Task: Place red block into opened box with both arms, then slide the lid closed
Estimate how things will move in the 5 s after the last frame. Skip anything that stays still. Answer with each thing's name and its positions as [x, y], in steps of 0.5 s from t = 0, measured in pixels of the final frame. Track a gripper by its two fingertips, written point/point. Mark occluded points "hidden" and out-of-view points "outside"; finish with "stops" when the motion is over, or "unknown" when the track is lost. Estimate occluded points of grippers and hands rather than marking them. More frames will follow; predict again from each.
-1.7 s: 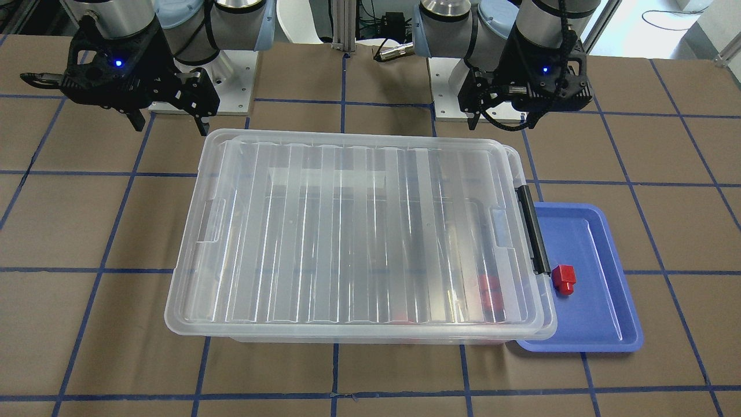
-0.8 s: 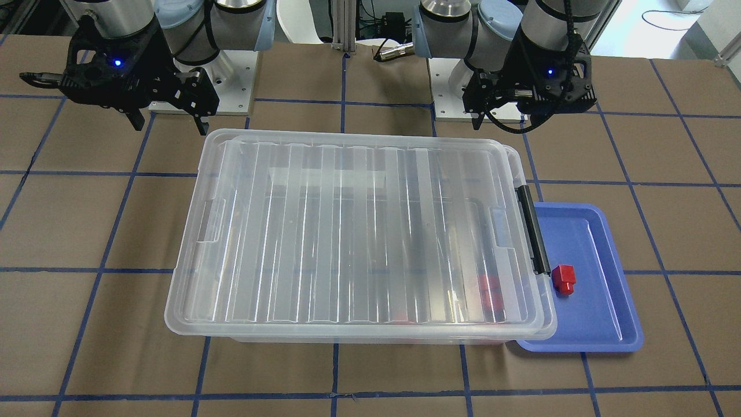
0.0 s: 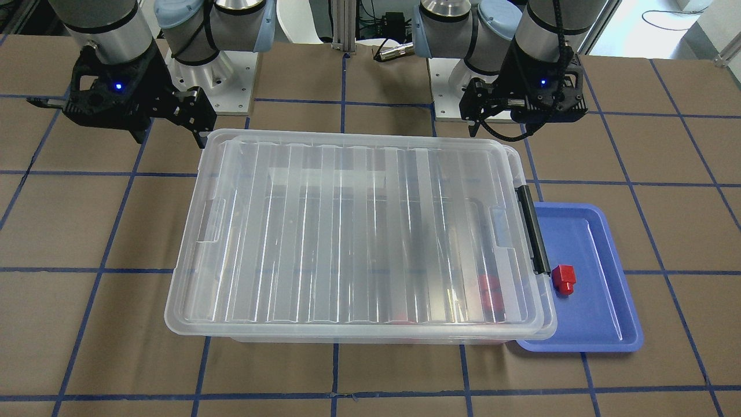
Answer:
clear plastic lid: [357, 234] [357, 234] [357, 234] [342, 234] [322, 233] [303, 233] [278, 232] [253, 230] [232, 229] [223, 228] [219, 227]
robot's left gripper: [525, 133]/[473, 135] [521, 116]/[468, 113] [532, 124]/[481, 121] [569, 139]/[518, 134] [596, 153]/[550, 147] [621, 169]/[576, 162] [623, 202]/[580, 195] [620, 227]/[578, 221] [613, 239]/[572, 233] [609, 251]/[569, 246] [601, 263]/[562, 260]
robot's right gripper: [202, 144]/[146, 140] [213, 192]/[162, 189] [213, 210]/[162, 208] [212, 217]/[163, 214] [184, 222]/[133, 218] [150, 222]/[99, 219] [121, 220]/[68, 215] [99, 216]/[44, 213] [78, 211]/[22, 208] [70, 208]/[13, 204] [66, 206]/[10, 203]

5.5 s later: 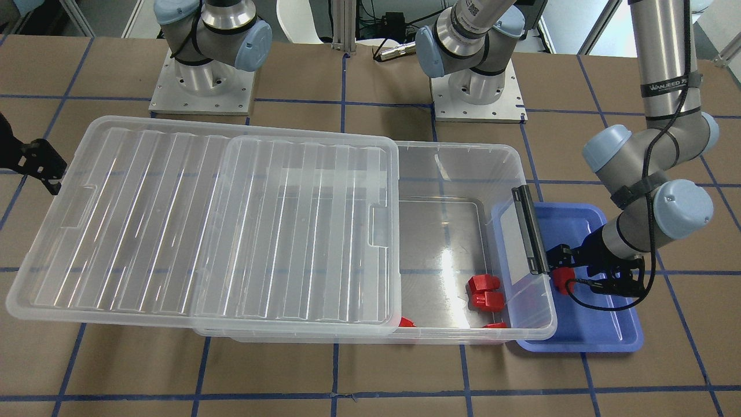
red block: [564, 279] [564, 279] [585, 278] [609, 257] [597, 232] [531, 228] [465, 224] [448, 243] [449, 250] [453, 256] [455, 260]
robot's left gripper: [587, 271]/[548, 268] [584, 275]/[548, 271] [589, 274]/[573, 273] [617, 256]/[600, 255] [625, 212]/[606, 209] [548, 198]/[529, 196] [472, 214]/[454, 212] [457, 237]/[441, 235] [465, 246]/[450, 245] [463, 251]/[448, 250] [461, 253]/[446, 253]
robot's right gripper: [55, 191]/outside [48, 140]/outside [88, 143]/[24, 138] [179, 168]/[119, 160] [188, 169]/[127, 161] [187, 163]/[126, 154] [184, 164]/[123, 155] [153, 166]/[89, 157] [71, 156]/[1, 153] [3, 138]/outside outside

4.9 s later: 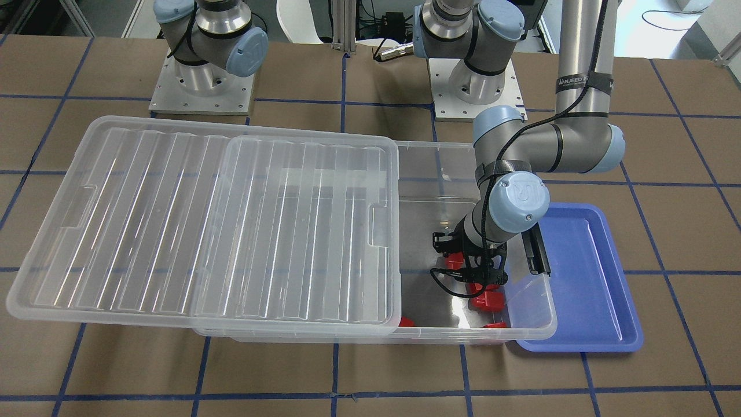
clear plastic lid: [219, 227] [219, 227] [219, 227] [236, 228] [270, 230] [304, 232] [340, 234] [354, 234] stops
robot's left gripper: [461, 254]/[447, 253] [473, 253]/[440, 251] [492, 246]/[448, 244] [515, 196]/[465, 193] [521, 136]/[469, 132] [518, 125]/[468, 122] [516, 122]/[466, 118] [516, 121]/[466, 117] stops
robot's right gripper: outside [26, 174]/outside [43, 191]/outside [53, 194]/[2, 189] [79, 200]/[29, 195] [130, 207]/[81, 201] [176, 212]/[127, 206] [183, 212]/[133, 207] [171, 194]/[117, 188] [190, 130]/[132, 125] [222, 124]/[164, 121]

